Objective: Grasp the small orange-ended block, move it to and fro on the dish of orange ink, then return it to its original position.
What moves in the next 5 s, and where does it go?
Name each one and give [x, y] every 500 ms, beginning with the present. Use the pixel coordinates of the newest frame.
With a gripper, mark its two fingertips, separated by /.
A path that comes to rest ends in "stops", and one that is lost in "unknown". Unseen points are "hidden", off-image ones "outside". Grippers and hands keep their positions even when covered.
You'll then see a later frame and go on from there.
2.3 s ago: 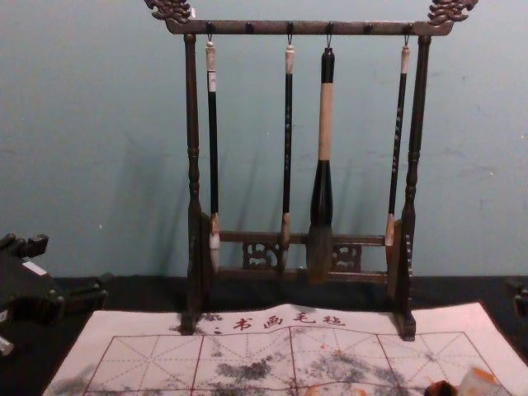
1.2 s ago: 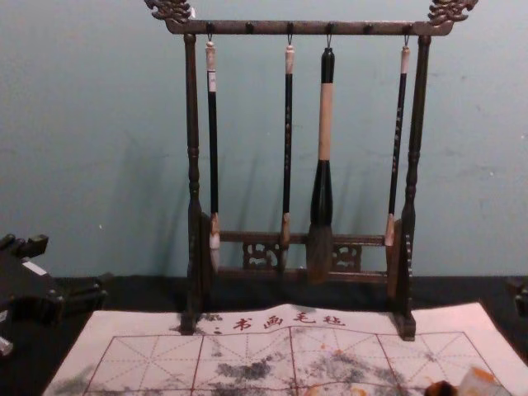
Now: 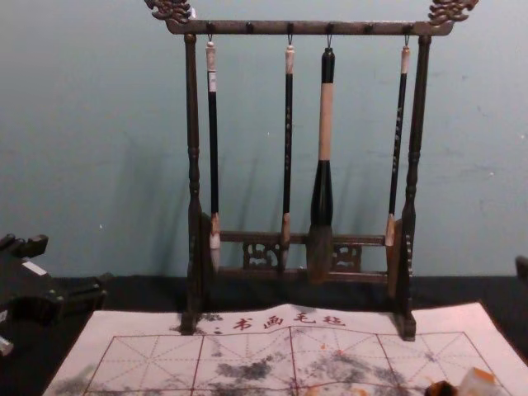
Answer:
robot's right gripper: [524, 263]/outside outside outside outside outside/[514, 352] outside/[503, 345] outside/[494, 349] outside/[494, 350] outside/[491, 353] [476, 387]/[486, 365] [483, 380]/[487, 372]

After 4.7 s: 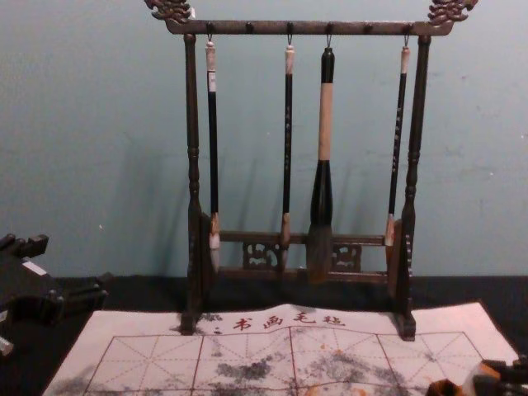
small orange-ended block: [477, 384] [478, 383] [479, 373] [482, 350] [484, 327] [427, 313] [367, 348] [330, 383] [325, 389] [319, 390] [316, 386]
robot's right gripper: [481, 382]/[486, 370] [483, 380]/[487, 372] [484, 380]/[487, 373] [486, 365]/[490, 357] [500, 309]/[504, 301] [448, 286]/[452, 279] [371, 324]/[375, 315] [336, 373]/[339, 362] [326, 394]/[328, 383] outside/[320, 390] [313, 386]/[316, 375]

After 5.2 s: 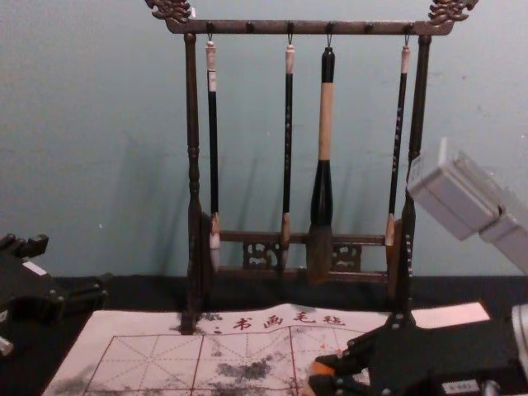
small orange-ended block: [315, 384] [325, 387] [336, 390] [329, 391] [316, 387] [321, 385] [349, 386] [360, 389] hidden hidden [356, 389]
robot's right gripper: [317, 380]/[320, 370] [342, 375]/[344, 364] [346, 392]/[348, 381] outside/[329, 391] outside/[315, 387] [325, 374]/[328, 364] [358, 385]/[361, 375] outside/[359, 387] outside outside/[341, 389] [359, 394]/[361, 384]

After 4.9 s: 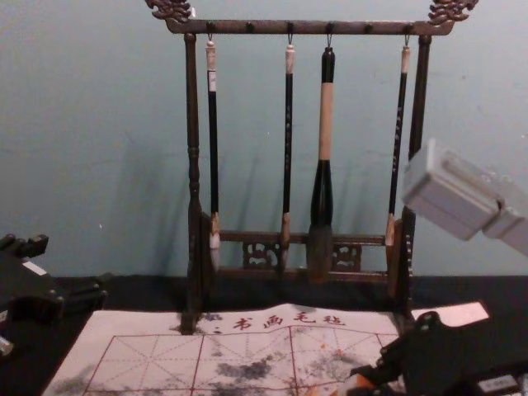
small orange-ended block: [352, 388] [366, 392] [351, 392] [351, 381] [387, 351] [456, 327] [492, 338] [492, 361] [483, 366] [478, 375] [479, 384]
robot's right gripper: [354, 393]/[356, 382] outside/[366, 393] outside/[350, 392] [359, 387]/[361, 376] [394, 340]/[397, 330] [483, 312]/[485, 303] [519, 329]/[521, 320] [516, 353]/[517, 343] [505, 356]/[506, 346] [501, 364]/[503, 354] [495, 379]/[497, 369]

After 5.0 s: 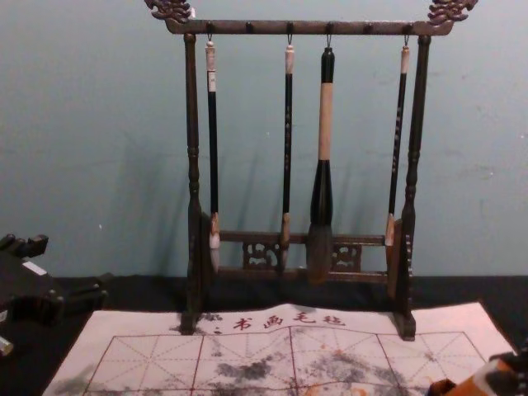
small orange-ended block: [479, 384] [479, 386] [470, 385] [467, 386] [467, 386] [471, 387] [481, 392] stops
robot's right gripper: [495, 379]/[497, 369] [486, 386]/[488, 376] [478, 383]/[479, 373] [476, 386]/[477, 375] [476, 384]/[477, 373] [474, 390]/[476, 369] outside/[475, 353] outside/[476, 336] [472, 313]/[504, 258] outside outside

